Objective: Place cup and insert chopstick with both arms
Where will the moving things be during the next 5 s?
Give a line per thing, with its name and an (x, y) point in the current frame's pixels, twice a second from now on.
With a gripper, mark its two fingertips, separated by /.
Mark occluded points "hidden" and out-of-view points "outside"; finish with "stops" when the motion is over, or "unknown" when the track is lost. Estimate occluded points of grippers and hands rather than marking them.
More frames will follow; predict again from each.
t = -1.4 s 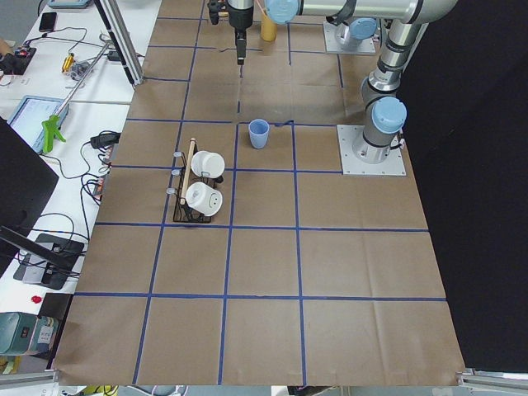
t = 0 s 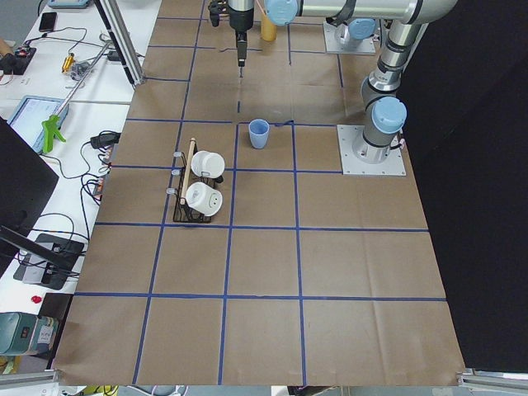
light blue cup: (259, 134) (259, 134) (259, 134) (259, 134) (260, 134) (255, 119) (249, 102) (246, 92) (245, 84) (244, 76) (243, 73)
right gripper: (242, 67)/(242, 64) (248, 86)/(248, 82) (255, 105)/(255, 100) (261, 124)/(261, 119) (262, 130)/(262, 126) (256, 115)/(256, 111) (250, 96)/(250, 93) (247, 86)/(247, 83) (245, 78)/(245, 75) (244, 70)/(244, 67) (241, 67)/(241, 64)

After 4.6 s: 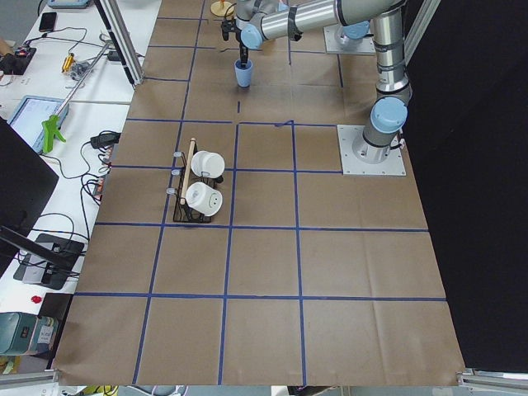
pink chopstick: hidden hidden hidden hidden (238, 40) (235, 45) (233, 52) (234, 57) stops
left gripper: outside outside outside outside (226, 24)/(228, 22) (221, 28)/(223, 27) (220, 36)/(223, 34) (222, 41)/(224, 38) (223, 43)/(224, 40) outside outside

